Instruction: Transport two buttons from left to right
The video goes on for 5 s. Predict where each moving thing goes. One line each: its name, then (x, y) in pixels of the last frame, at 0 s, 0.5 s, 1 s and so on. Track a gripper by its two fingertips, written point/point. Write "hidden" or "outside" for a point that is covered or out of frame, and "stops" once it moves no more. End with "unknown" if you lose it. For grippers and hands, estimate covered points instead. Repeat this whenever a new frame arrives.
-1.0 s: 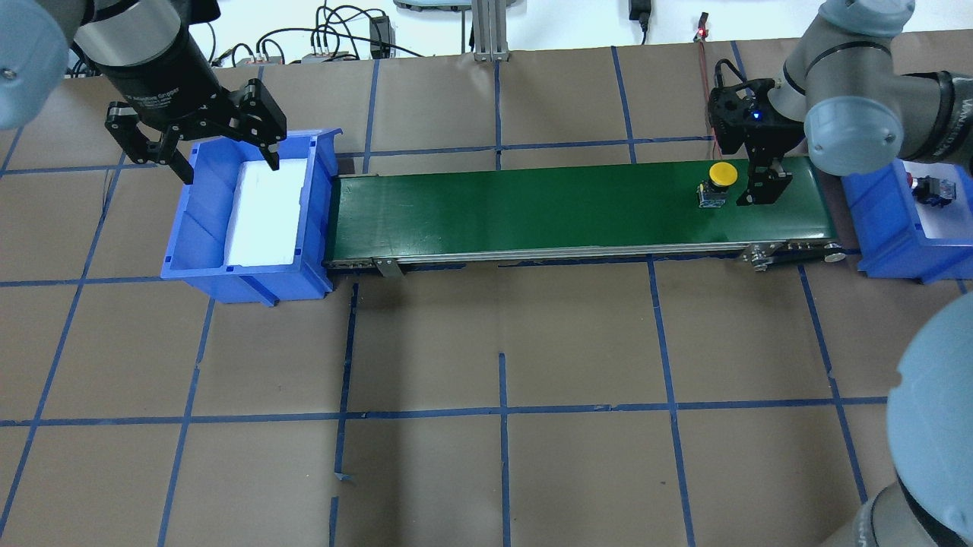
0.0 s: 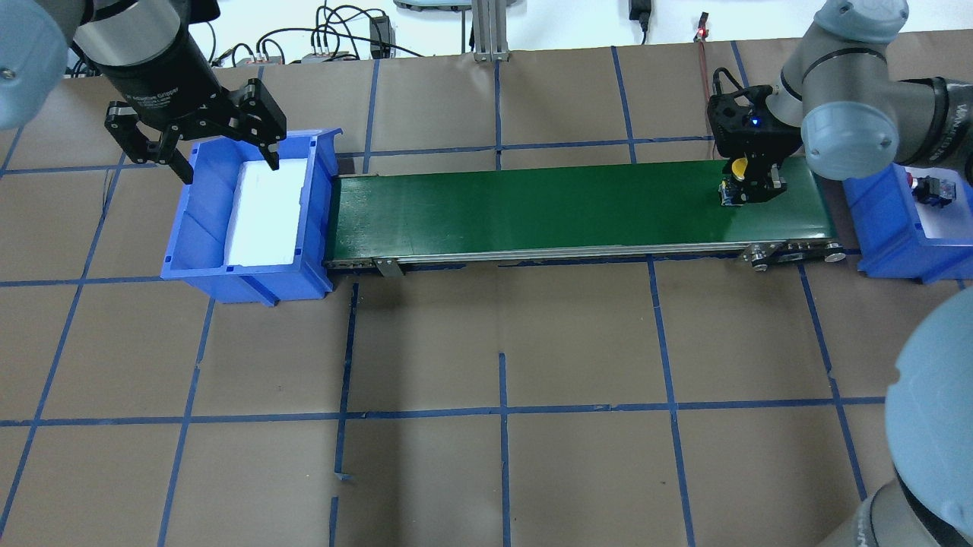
yellow push button: (734, 181) (829, 178) (923, 175) (965, 189) (958, 211) stops
robot's right gripper: (739, 202)/(730, 169) (779, 166)/(775, 147) (954, 150)/(950, 128) outside (960, 222)/(953, 203) outside/(963, 165) (907, 139)/(902, 86) (779, 121)/(803, 74) (734, 118)/(785, 87) (731, 120)/(788, 95) (717, 120)/(778, 100)

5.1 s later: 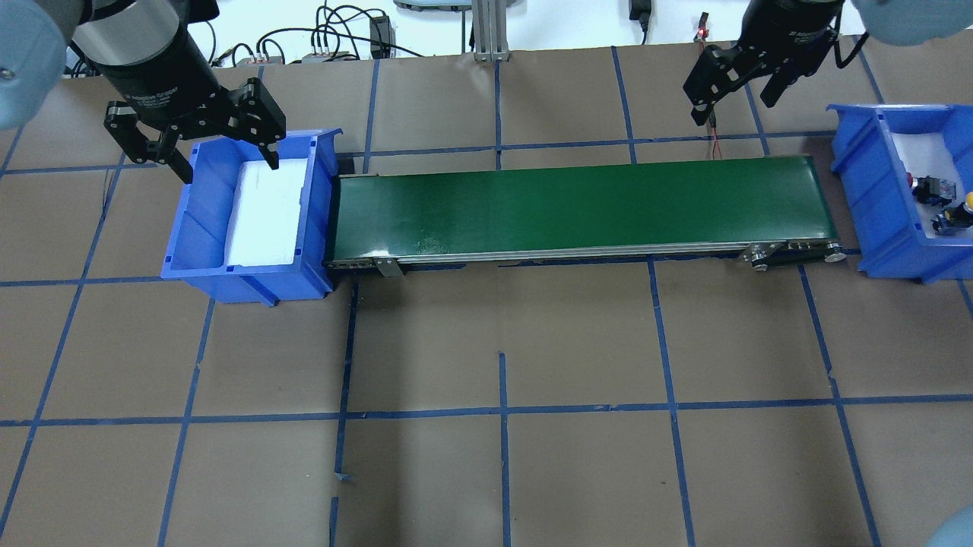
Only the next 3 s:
robot's right gripper: (701, 120)/(765, 103) (671, 123)/(743, 113) (664, 128)/(737, 119) stops

